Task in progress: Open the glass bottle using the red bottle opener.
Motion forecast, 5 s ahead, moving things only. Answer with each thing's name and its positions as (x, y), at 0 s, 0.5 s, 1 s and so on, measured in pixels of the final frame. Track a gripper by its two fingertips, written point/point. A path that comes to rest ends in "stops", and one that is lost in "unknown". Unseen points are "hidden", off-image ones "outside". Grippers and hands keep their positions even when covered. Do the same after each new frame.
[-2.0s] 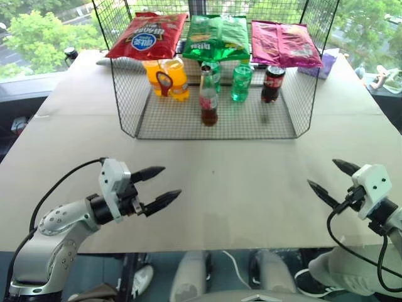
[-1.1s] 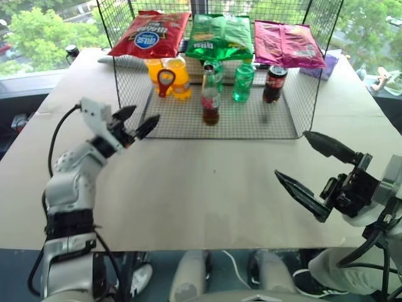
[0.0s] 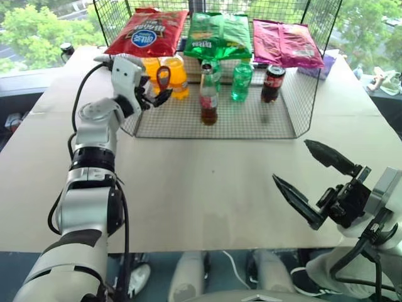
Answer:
red bottle opener: (163, 80) (166, 86) (170, 101) (201, 118) (216, 126) (223, 131) (224, 138) (225, 139) (230, 143) (259, 143) (289, 143)
left gripper: (150, 77)/(173, 89) (163, 89)/(168, 91) (166, 104)/(171, 106) (197, 122)/(201, 125) (212, 130)/(216, 132) (218, 135)/(222, 137) (219, 141)/(223, 143) (220, 142)/(224, 145) (220, 138)/(219, 148) (209, 116)/(218, 129) (199, 94)/(217, 110)
right gripper: (304, 140)/(272, 174) (302, 145)/(272, 176) (296, 151)/(268, 176) (247, 147)/(230, 159) (220, 146)/(211, 151) (214, 154)/(210, 155) (212, 157)/(208, 159) (214, 157)/(210, 159) (219, 160)/(215, 162) (248, 156)/(245, 158) (277, 152)/(274, 154)

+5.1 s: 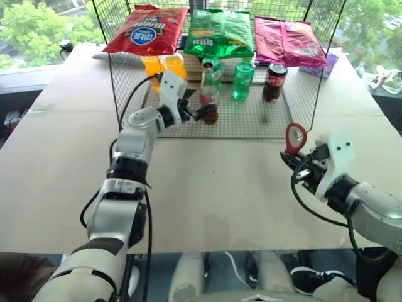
red bottle opener: (295, 143) (299, 144) (301, 147) (299, 149) (289, 146) (281, 141) (272, 136) (239, 121) (214, 121) (211, 122) (215, 122)
glass cola bottle: (209, 97) (211, 95) (212, 97) (210, 116) (202, 145) stops
red bottle cap: (207, 67) (210, 65) (209, 67) (204, 85) (196, 118) (199, 119) (201, 120) (203, 119) (202, 119) (201, 120) (204, 122)
left gripper: (197, 89)/(217, 106) (205, 87)/(224, 100) (207, 90)/(224, 96) (207, 105)/(223, 118) (199, 133)/(214, 152) (200, 131)/(215, 148) (201, 128)/(216, 144) stops
right gripper: (283, 152)/(280, 153) (286, 153)/(283, 154) (289, 155)/(285, 156) (288, 157)/(284, 158) (278, 155)/(274, 156) (272, 149)/(268, 151) (265, 144)/(261, 145) (244, 120)/(241, 123) (222, 116)/(220, 119) (219, 116)/(216, 119) (224, 112)/(221, 115)

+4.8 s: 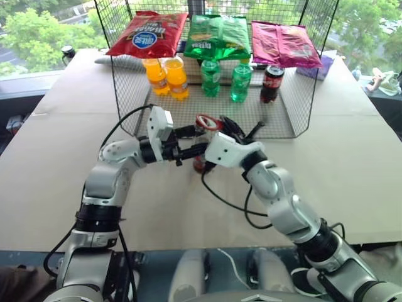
red bottle opener: (213, 124) (219, 120) (218, 121) (215, 122) (214, 122) (213, 120) (213, 117) (225, 131) (239, 149) (248, 171) (246, 176)
red bottle cap: (202, 121) (207, 122) (207, 121) (205, 121) (203, 122) (203, 122) (203, 121) (203, 144) (203, 173) (203, 196) (203, 196)
right gripper: (222, 116)/(219, 119) (227, 106)/(225, 110) (226, 114)/(224, 117) (224, 114)/(221, 117) (223, 112)/(220, 116) (221, 108)/(219, 112) (222, 103)/(220, 107) (230, 124)/(228, 128) (240, 152)/(237, 155) (246, 182)/(242, 184) (264, 173)/(249, 183)

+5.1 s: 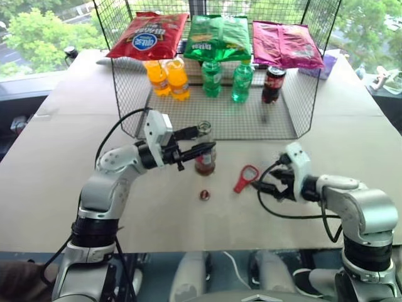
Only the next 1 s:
left gripper: (203, 130)/(216, 143) (195, 134)/(210, 154) (195, 135)/(215, 159)
right gripper: (267, 172)/(250, 182) (261, 141)/(239, 156) (257, 135)/(236, 153)

